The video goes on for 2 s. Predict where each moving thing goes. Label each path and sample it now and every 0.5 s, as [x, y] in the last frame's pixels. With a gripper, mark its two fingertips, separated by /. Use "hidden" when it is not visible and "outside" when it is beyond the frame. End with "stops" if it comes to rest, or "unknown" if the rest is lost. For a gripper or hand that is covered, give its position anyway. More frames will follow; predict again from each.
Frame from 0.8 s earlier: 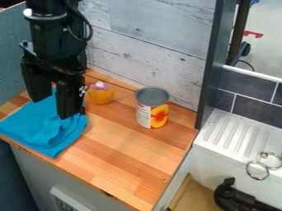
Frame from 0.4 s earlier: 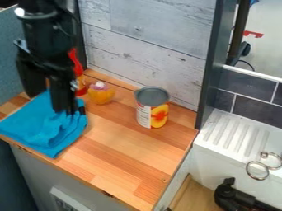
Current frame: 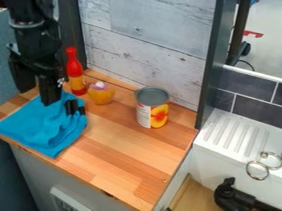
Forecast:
blue cloth: [46, 123] [46, 123] [46, 123] [59, 133] [87, 149]
black robot gripper: [27, 90]/[51, 104] [31, 101]/[52, 110] [36, 113]/[55, 120] [52, 130]/[72, 137] [79, 146]/[102, 153]

